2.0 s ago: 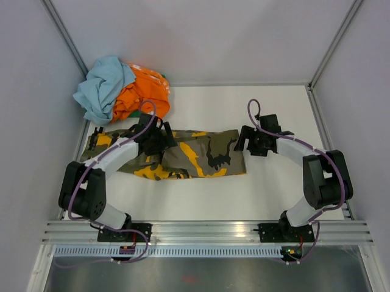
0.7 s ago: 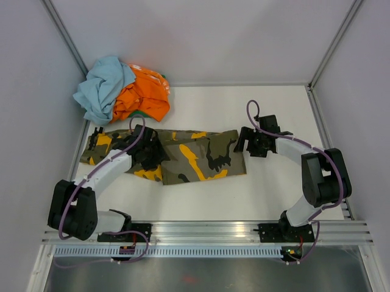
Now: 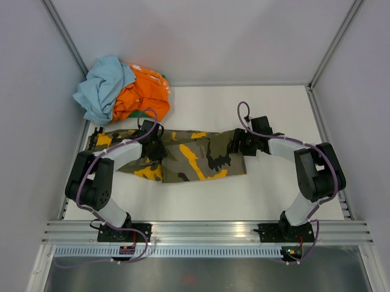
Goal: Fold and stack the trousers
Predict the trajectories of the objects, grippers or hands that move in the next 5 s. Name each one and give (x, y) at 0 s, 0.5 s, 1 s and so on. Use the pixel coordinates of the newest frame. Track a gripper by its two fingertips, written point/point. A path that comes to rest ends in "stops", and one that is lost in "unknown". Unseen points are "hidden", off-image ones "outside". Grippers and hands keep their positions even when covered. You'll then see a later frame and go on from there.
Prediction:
camouflage trousers: (170, 155) (170, 154) (169, 153) (220, 150) (223, 145) (201, 144) (196, 141) stops
robot's left gripper: (162, 157)/(166, 155) (166, 146)/(166, 146) (148, 150)/(166, 144) (118, 137)/(136, 126) (119, 149)/(136, 137) (117, 160)/(134, 148) (116, 160)/(132, 148) (142, 145)/(157, 137) (167, 141)/(173, 138) (163, 141)/(173, 137) (152, 139)/(165, 134)
robot's right gripper: (228, 152)/(239, 154) (229, 152)/(239, 154) (233, 152)/(233, 152) (283, 142)/(283, 142) (249, 109)/(249, 109) (176, 126)/(176, 126) (161, 142)/(163, 143) (168, 117)/(185, 118) (214, 151)/(227, 152) (217, 143)/(234, 144) (216, 135)/(232, 136)

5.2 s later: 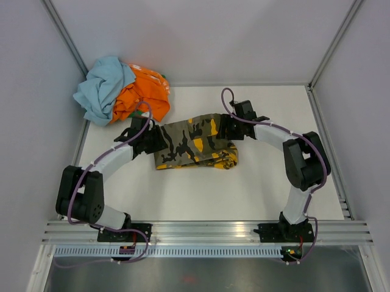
camouflage trousers: (195, 143) (196, 142) (195, 142) (195, 142) (195, 142) (195, 142) (195, 142) (229, 125) (271, 104) stops
robot's left gripper: (161, 148)/(168, 146) (205, 138)/(209, 138) (237, 153)/(237, 153) (231, 165)/(231, 165) (224, 152)/(229, 152) (153, 150)/(165, 142) (145, 156)/(156, 149) (141, 154)/(153, 147) (139, 147)/(152, 140) (139, 139)/(152, 132) (131, 135)/(146, 128)
robot's right gripper: (217, 137)/(229, 138) (219, 131)/(232, 132) (223, 117)/(223, 117) (216, 125)/(216, 125) (216, 111)/(227, 113) (226, 139)/(240, 142) (220, 138)/(231, 141) (239, 129)/(239, 129) (299, 101)/(299, 101) (300, 103)/(315, 104) (305, 99)/(306, 99)

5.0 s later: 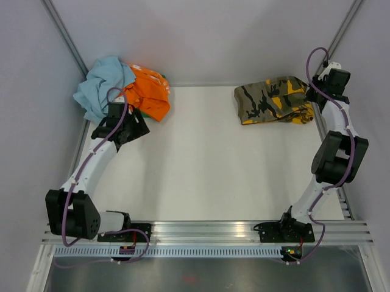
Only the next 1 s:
robot's left gripper: (134, 136)/(148, 129) (126, 141)/(141, 133) (128, 141)/(145, 132)
robot's right gripper: (307, 94)/(309, 95) (299, 115)/(299, 115) (289, 87)/(306, 91)

